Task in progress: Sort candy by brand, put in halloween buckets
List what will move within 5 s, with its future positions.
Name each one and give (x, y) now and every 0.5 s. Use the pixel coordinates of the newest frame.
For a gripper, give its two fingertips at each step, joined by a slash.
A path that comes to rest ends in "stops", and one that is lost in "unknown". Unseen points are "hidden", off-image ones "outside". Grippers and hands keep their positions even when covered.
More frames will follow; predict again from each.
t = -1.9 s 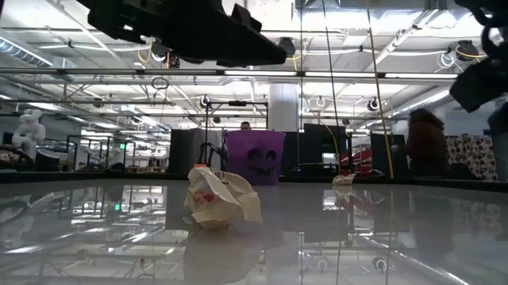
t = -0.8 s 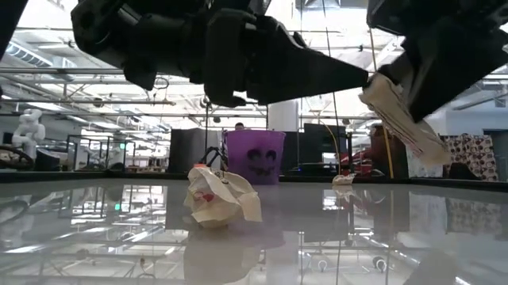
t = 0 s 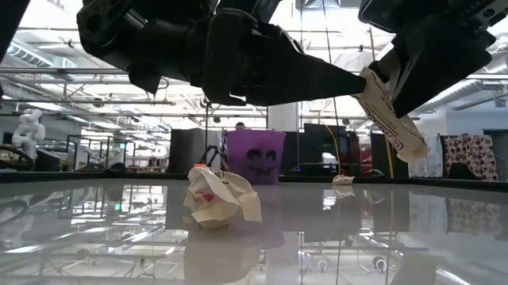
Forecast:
flattened beige paper wrapper: (390, 116) (393, 116) (361, 107) hidden hidden hidden hidden hidden hidden hidden hidden
robot's left gripper: (361, 81)/(362, 82) (361, 83)/(361, 83) (340, 72)/(340, 72) outside outside outside outside outside (231, 99)/(218, 101) (252, 149)/(223, 153) (216, 199)/(168, 204)
robot's right gripper: (393, 116)/(393, 116) (392, 115)/(392, 115) (405, 118)/(381, 128) (388, 121)/(366, 130) (366, 99)/(343, 108) (367, 98)/(342, 106) (365, 97)/(341, 105) (351, 75)/(327, 85) (352, 77)/(328, 87) (356, 82)/(331, 92) (357, 84)/(333, 93)

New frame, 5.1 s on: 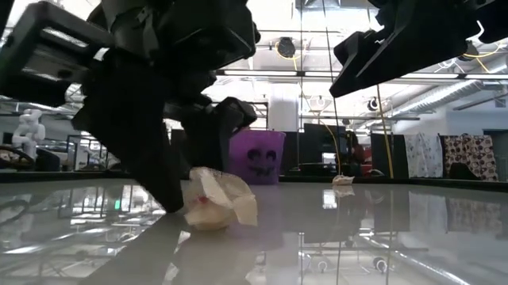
crumpled beige paper ball: (218, 199) (220, 199) (209, 175) (135, 54) hidden hidden hidden hidden hidden hidden hidden
robot's left gripper: (221, 204)/(170, 209) (223, 208)/(164, 211) (197, 211)/(194, 211) (140, 85)/(140, 85) outside outside outside (114, 80)/(110, 78) (206, 75)/(205, 71) (207, 78)/(206, 76) (208, 79)/(208, 77)
robot's right gripper: (357, 85)/(333, 94) (358, 85)/(333, 94) (358, 85)/(333, 94) (358, 85)/(333, 94) (358, 87)/(334, 95) (358, 86)/(334, 95) (341, 91)/(326, 93) (355, 135)/(361, 134) (349, 163)/(362, 164) (338, 177)/(351, 181) (339, 180)/(350, 184)

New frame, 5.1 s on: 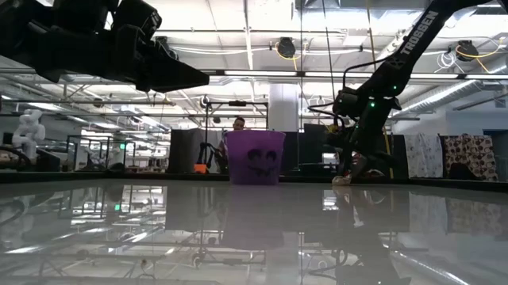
small crumpled beige wrapper: (342, 180) (330, 158) (252, 83) (175, 8) hidden hidden hidden hidden hidden hidden hidden
robot's left gripper: (208, 79)/(208, 77) (208, 82)/(207, 80) (188, 93)/(188, 93) (157, 101)/(158, 103) (153, 106)/(155, 108) (153, 106)/(154, 108) (152, 107)/(154, 109) (151, 109)/(152, 111) (167, 79)/(170, 80) (178, 45)/(180, 44) (140, 0)/outside
robot's right gripper: (339, 181)/(348, 184) (329, 166)/(329, 166) (277, 94)/(277, 94) (187, 6)/(187, 6) outside outside outside outside outside outside outside

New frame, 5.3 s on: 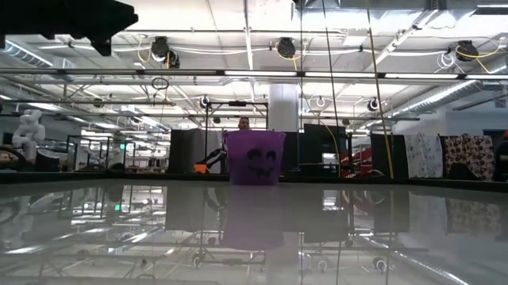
robot's left gripper: (138, 19)/(133, 12) (140, 31)/(135, 24) (140, 43)/(135, 36) (139, 43)/(134, 36) (139, 43)/(134, 36) (140, 49)/(135, 42) stops
robot's right gripper: outside (329, 16)/(324, 26) (376, 46)/(368, 56) (388, 74)/(379, 83) (385, 93)/(378, 100) (385, 97)/(379, 102) stops

